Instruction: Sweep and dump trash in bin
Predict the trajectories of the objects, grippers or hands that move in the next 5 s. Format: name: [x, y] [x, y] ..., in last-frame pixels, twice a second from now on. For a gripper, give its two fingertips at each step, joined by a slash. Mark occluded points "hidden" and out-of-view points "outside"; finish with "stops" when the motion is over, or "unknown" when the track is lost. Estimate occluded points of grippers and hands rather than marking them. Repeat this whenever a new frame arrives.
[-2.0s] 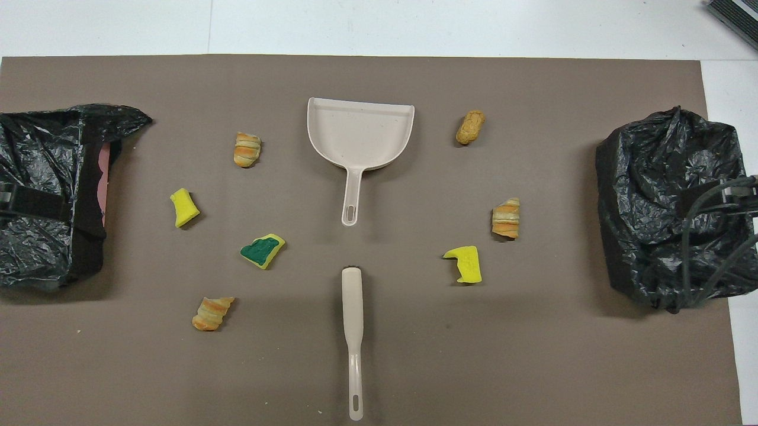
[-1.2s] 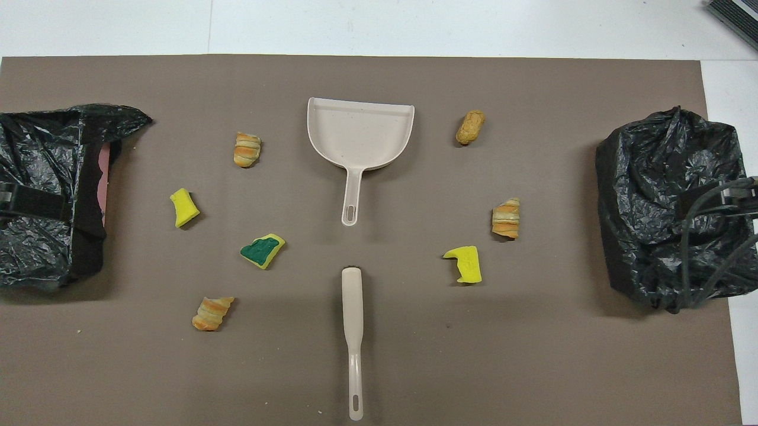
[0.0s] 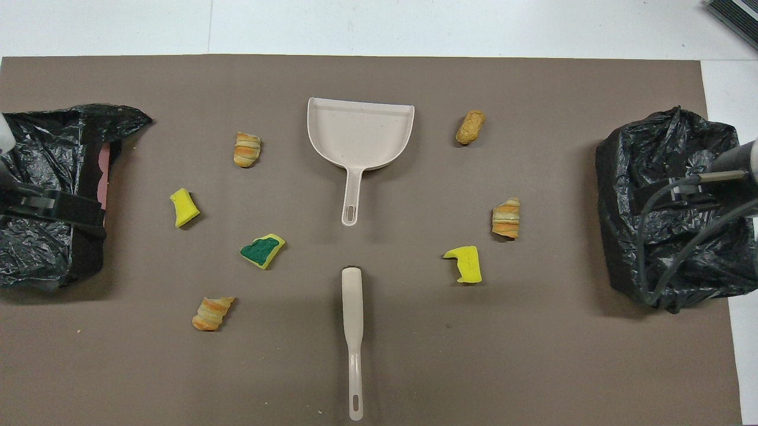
beige dustpan: [360, 140] [360, 140] [360, 140] [360, 140] [360, 140] [365, 139] [372, 134] [380, 126] [372, 162] [382, 206] [393, 233]
beige hand brush: [353, 338] [353, 338] [353, 338] [353, 338] [353, 338] [358, 338] [353, 330] [303, 284] [225, 212] [180, 161] [180, 145]
robot's left gripper: [126, 226]/[56, 215] [253, 294]/[192, 284] [322, 346]/[268, 337] [369, 378]/[321, 370] [380, 376]/[336, 370] [365, 374]/[351, 372] [361, 374]/[348, 371] [302, 322]/[288, 319] [216, 253]/[203, 248] [160, 191]/[147, 185] [162, 172]/[150, 167]
robot's right gripper: [676, 195]/[615, 200] [591, 183]/[535, 187] [472, 186]/[422, 185] [407, 196]/[362, 191] [390, 186]/[347, 180] [373, 196]/[340, 195] [379, 188]/[364, 187] [411, 175]/[395, 178] [430, 195]/[418, 206] [446, 215]/[440, 229] [460, 223]/[459, 238]

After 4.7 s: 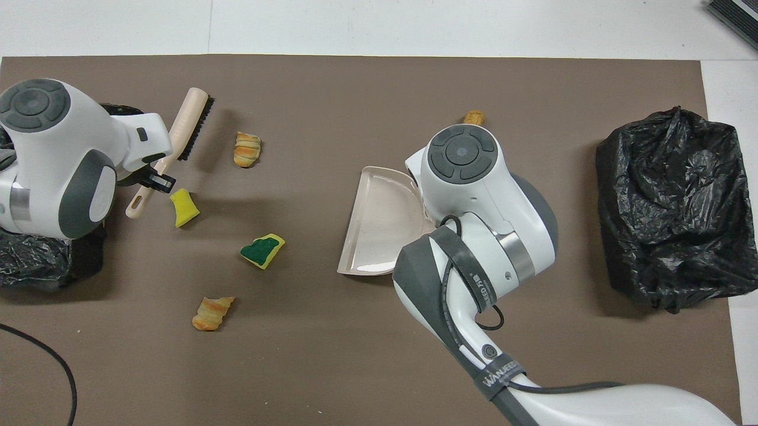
beige dustpan: [390, 224] [396, 239] stops
beige hand brush: [173, 148] [185, 144] [223, 180] [219, 195] [180, 206] [127, 220] [133, 240] [195, 254] [211, 269] [200, 301] [189, 339]
small striped croissant: [246, 149] [246, 149] [260, 174] [274, 200] [282, 215] stops
small yellow sponge piece: [184, 207] [184, 207] hidden hidden hidden [184, 207] [184, 207] [222, 212] [247, 219] stops
robot's left gripper: [160, 184]/[148, 179] [168, 175]/[156, 170] [204, 208]/[195, 200] [217, 248]/[208, 239] [143, 246]/[131, 238] [123, 256]/[108, 255] [139, 274]/[124, 275] [198, 287]/[184, 288] [229, 301]/[214, 301] [208, 329]/[193, 335] [203, 371]/[190, 380]

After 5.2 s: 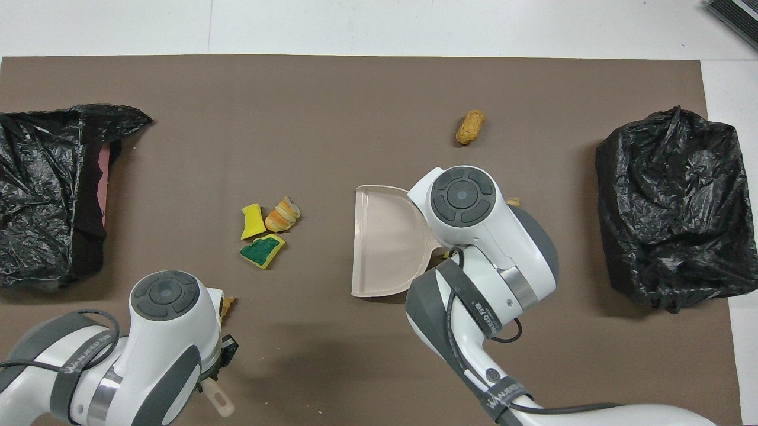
beige dustpan: [396, 241] [396, 241] [389, 242] [372, 244] [365, 244] stops
beige hand brush: [186, 354] [206, 339] [230, 303] [261, 289] [306, 284] [306, 266] [289, 235] [252, 201] [247, 211] [277, 253] [282, 261]
small striped croissant: [282, 215] [282, 215] [283, 214] [290, 207] [309, 194] [309, 194] [309, 194] [309, 194] [309, 194] [342, 215] [360, 222]
small yellow sponge piece: [252, 220] [252, 220] [253, 220] [270, 218] [315, 218] [328, 229] [333, 234] [333, 234] [333, 234] [338, 243] [346, 249]
green and yellow sponge piece: [263, 251] [263, 251] [267, 250] [294, 244] [344, 236] [360, 234] [366, 233] [366, 233] [366, 233] [372, 238] [380, 247]
golden croissant piece: [213, 312] [225, 304] [256, 285] [288, 278] [329, 274] [346, 279] [352, 280] stops
robot's left gripper: [211, 375]/[199, 385] [239, 359]/[228, 369] [254, 325]/[242, 332] [278, 320]/[265, 323] [328, 323]/[315, 323] [321, 310]/[308, 307] [288, 273]/[275, 269] [235, 237]/[224, 230] [230, 242]/[220, 235] [254, 285]/[245, 276] [275, 299]/[265, 291]
robot's right gripper: [461, 231]/[461, 246] [461, 231]/[461, 246] [455, 233]/[455, 249] [437, 236]/[436, 252] stops

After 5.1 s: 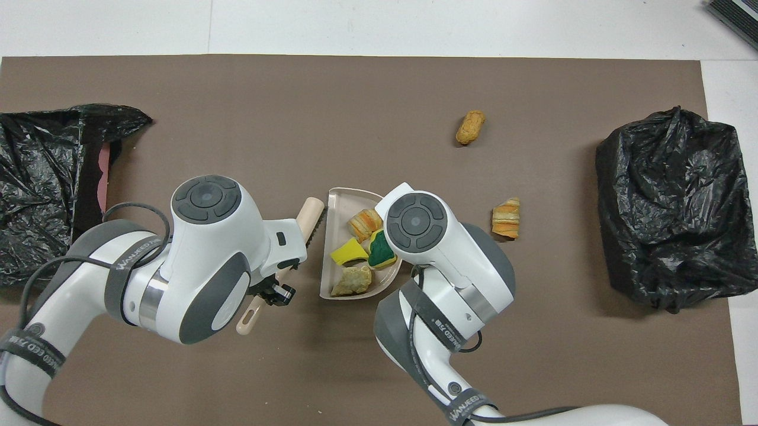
beige dustpan: [365, 244] [374, 238] [439, 214] [542, 190] [645, 174] [729, 181] [753, 187] [750, 187] [744, 184] [705, 176] [607, 168]
beige hand brush: [283, 262] [267, 260] [280, 274] [323, 328] [356, 371] [354, 377] stops
small striped croissant: [365, 224] [374, 217] [438, 192] [534, 169] [635, 153] [725, 159] [724, 166] [671, 173] [660, 174] [660, 174] hidden
small yellow sponge piece: [348, 251] [358, 245] [420, 222] [519, 200] [620, 185] [708, 192] [719, 200] [682, 212] [685, 248] stops
green and yellow sponge piece: [383, 250] [391, 243] [454, 220] [556, 197] [660, 182] [745, 187] hidden [729, 197] [695, 202] hidden [695, 202]
golden croissant piece: [352, 280] [361, 273] [424, 251] [521, 231] [621, 217] [706, 224] [715, 230] [679, 238] [659, 262] stops
robot's left gripper: [272, 297]/[260, 291] [269, 296]/[255, 296] [285, 309]/[270, 309] [334, 364]/[320, 364] [364, 418]/[351, 418] [362, 419]/[348, 419] [366, 417]/[344, 417] [395, 376]/[347, 377] [330, 303]/[280, 303] [235, 233]/[178, 225] [145, 211]/[77, 195]
robot's right gripper: [433, 239]/[432, 254] [442, 233]/[441, 248] [513, 209]/[512, 225] [614, 179]/[613, 196] [744, 169]/[744, 187] outside outside outside outside outside [703, 182]/[697, 200]

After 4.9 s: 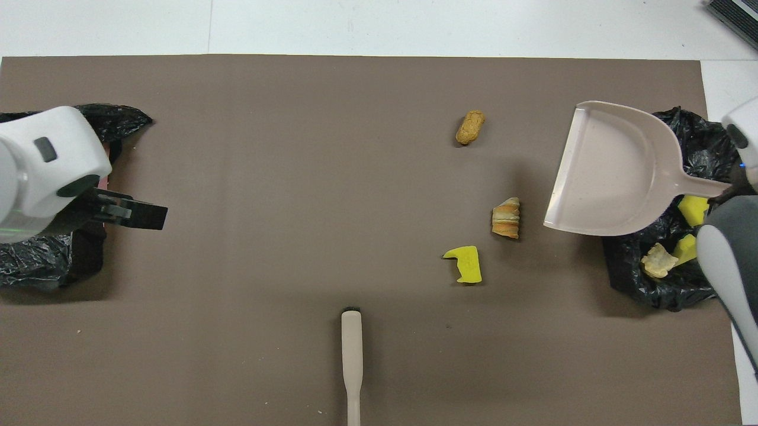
beige dustpan: [619, 170] [541, 158] [450, 148] [384, 163] [376, 164] stops
beige hand brush: [352, 377] [352, 377] [352, 377] [352, 377] [352, 377] [352, 377] hidden [352, 377] [352, 377] [355, 377] [384, 365]
robot's left gripper: [156, 213]/[90, 198] [103, 189]/[34, 174] [79, 186]/[7, 173] [80, 188]/[9, 175] [78, 189]/[6, 176] [81, 178]/[10, 165] [175, 148]/[114, 134] [279, 152]/[227, 142] [358, 182]/[311, 177] [397, 228]/[354, 227] [378, 227]/[364, 226]
robot's right gripper: [721, 180]/[715, 198] [607, 191]/[597, 204] [491, 204]/[478, 211] [396, 228]/[381, 229] [388, 219]/[357, 218] [394, 233]/[349, 233] [380, 301]/[333, 299] [376, 380]/[329, 378] [374, 409]/[336, 407] [360, 424]/[348, 423] [381, 407]/[368, 404]

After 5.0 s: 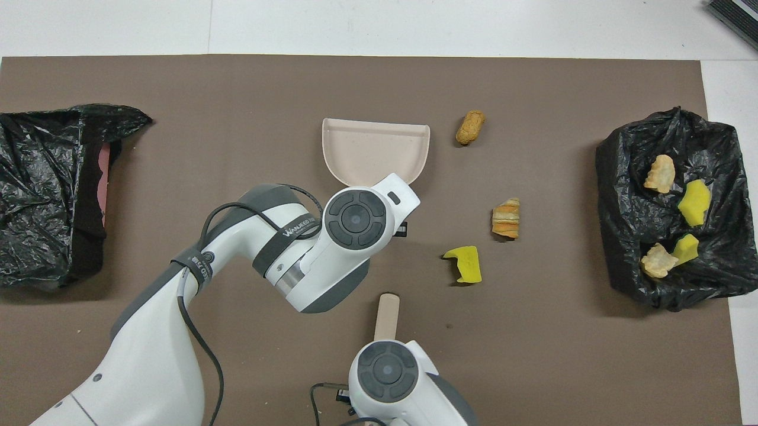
beige dustpan: [374, 160] [370, 136] [349, 149] [347, 188] [350, 216] [352, 233] [352, 239] [348, 244] stops
beige hand brush: [383, 366] [455, 328] [518, 280] [538, 261] [524, 264] [497, 261] [499, 270] [443, 279] [393, 284] [444, 250] [503, 205]
striped pastry piece: [506, 219] [506, 219] [506, 219] [506, 219] [494, 221] [463, 225] [456, 226] [413, 230] [330, 244] stops
L-shaped yellow sponge piece: [465, 263] [465, 263] [465, 263] [465, 263] [463, 263] [456, 265] [455, 265] [414, 268] [349, 277] stops
robot's left gripper: [379, 227]/[364, 226] [351, 210]/[337, 205] [296, 207]/[285, 195] [277, 224]/[271, 210] [276, 251]/[271, 237] [273, 256]/[271, 241] [272, 259]/[270, 244] [269, 263]/[268, 248] [266, 267]/[265, 252] stops
robot's right gripper: [380, 407]/[367, 405] [451, 375]/[438, 371] [526, 315]/[513, 313] [554, 291]/[541, 292] [533, 300]/[521, 301] [499, 303]/[486, 305] [520, 304]/[508, 304] [457, 311]/[445, 312] [386, 327]/[373, 328] [457, 281]/[445, 282] [532, 226]/[520, 228]

